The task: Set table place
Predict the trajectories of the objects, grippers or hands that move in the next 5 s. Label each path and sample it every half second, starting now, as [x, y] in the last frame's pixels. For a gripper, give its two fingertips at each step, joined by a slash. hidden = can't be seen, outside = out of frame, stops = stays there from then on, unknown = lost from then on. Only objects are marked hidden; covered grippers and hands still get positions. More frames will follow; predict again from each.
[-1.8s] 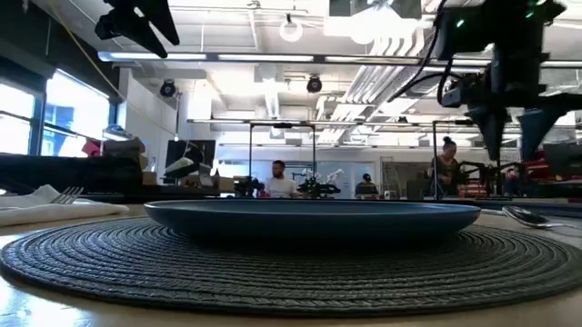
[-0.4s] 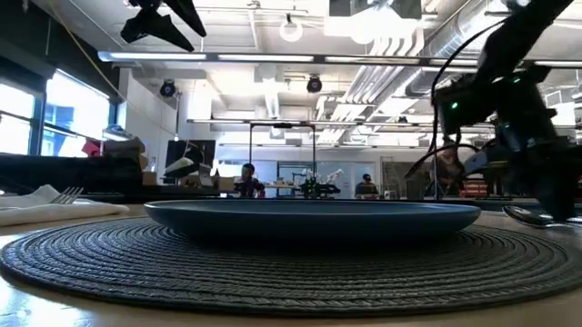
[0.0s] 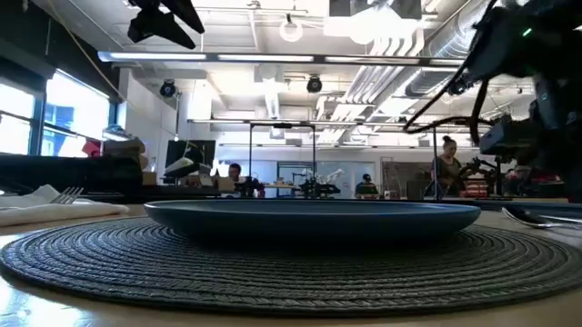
metal spoon: [540, 219] [540, 219] [540, 219] [540, 219] [517, 221] [495, 223] [477, 226] stops
right gripper: [578, 213]/[580, 213] [580, 216]/[580, 216] [575, 200]/[580, 200] [546, 232]/[578, 229] [513, 229]/[539, 227] [481, 227]/[499, 225] [472, 216]/[489, 214] [550, 185]/[578, 183] [580, 210]/[580, 210] [580, 213]/[580, 213] [580, 217]/[580, 217]

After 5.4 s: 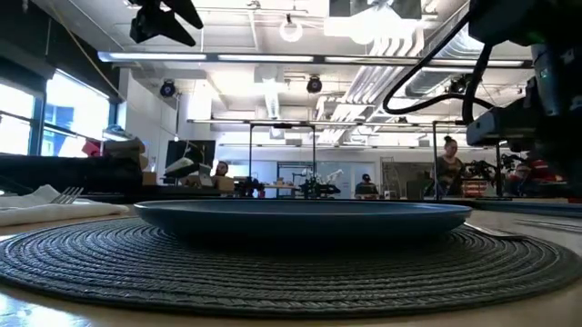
metal table knife: [553, 226] [549, 227] [545, 228] [545, 229] [539, 229] [530, 229] stops
metal fork: [53, 200] [53, 200] [53, 200] [53, 200] [53, 200] [53, 200] [53, 200] [53, 200] [61, 200] [81, 202] [100, 203]
white cloth napkin: [53, 208] [53, 208] [53, 208] [53, 208] [53, 208] [53, 208] [53, 208] [53, 208] [55, 208] [61, 209] [67, 210]
left gripper: [194, 45]/[202, 28] [192, 46]/[200, 28] [190, 46]/[198, 28] [158, 70]/[168, 55] [141, 86]/[152, 72] [144, 85]/[154, 71] [125, 100]/[136, 88] [94, 126]/[106, 117] [75, 155]/[88, 150] [75, 192]/[86, 190] [90, 206]/[100, 205]
right gripper: [580, 220]/[580, 220] [551, 212]/[555, 211] [520, 205]/[529, 203] [526, 204]/[537, 202] [527, 216]/[538, 215] [503, 220]/[513, 221] [472, 194]/[481, 196] [441, 153]/[449, 156] [422, 129]/[429, 132] stops

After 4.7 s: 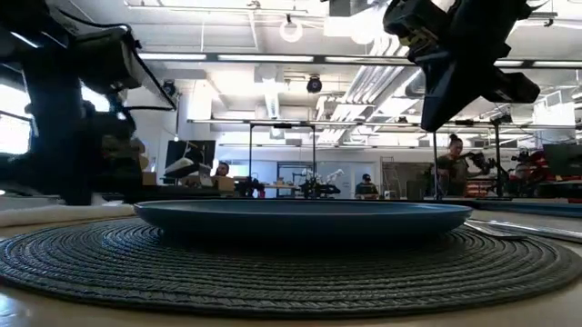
metal fork: [89, 203] [107, 203] [105, 202] [109, 202] [87, 203] [85, 203] [97, 203] [111, 202] stops
left gripper: [75, 206]/[85, 205] [100, 206]/[109, 205] [27, 203]/[36, 201] [27, 213]/[40, 211] [2, 211]/[11, 209] [1, 211]/[3, 209] [0, 209]/[7, 207] [0, 206]/[10, 204] [0, 205]/[2, 203] outside outside
right gripper: [423, 130]/[430, 133] [422, 129]/[429, 132] [422, 129]/[429, 132] [422, 129]/[429, 132] [425, 130]/[432, 133] [425, 130]/[432, 133] [423, 129]/[430, 132] [429, 120]/[437, 123] [443, 67]/[450, 70] outside outside

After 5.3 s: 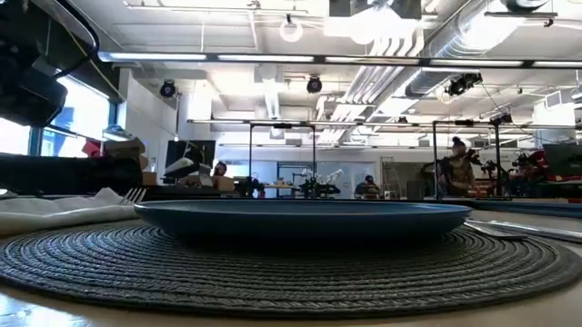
orange textured cup: hidden hidden [574, 56] [435, 115] [403, 165] [395, 169] stops
left gripper: outside outside outside outside outside outside outside [14, 191]/[25, 188] [36, 152]/[45, 146] [73, 134]/[79, 129] [80, 137]/[87, 132]
right gripper: outside outside outside [445, 92]/[453, 92] [417, 146]/[424, 146] [412, 136]/[422, 135] [439, 74]/[452, 67] [467, 13]/[482, 0] [519, 26]/[520, 3] [454, 41]/[465, 17] [446, 89]/[453, 67]

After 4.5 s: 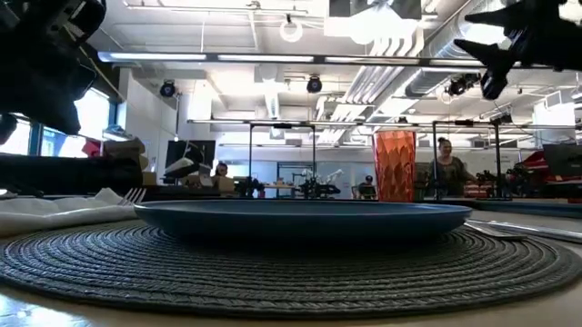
left gripper: [73, 134]/[79, 129] [80, 137]/[87, 132] [88, 141]/[94, 136] [117, 125]/[123, 120] [149, 95]/[154, 91] [169, 27]/[173, 26] [167, 37]/[169, 34] [147, 74]/[148, 69] [146, 80]/[146, 75] stops
right gripper: [454, 41]/[465, 17] [446, 89]/[453, 67] [475, 69]/[493, 41] [469, 70]/[480, 53] [455, 79]/[455, 75] stops

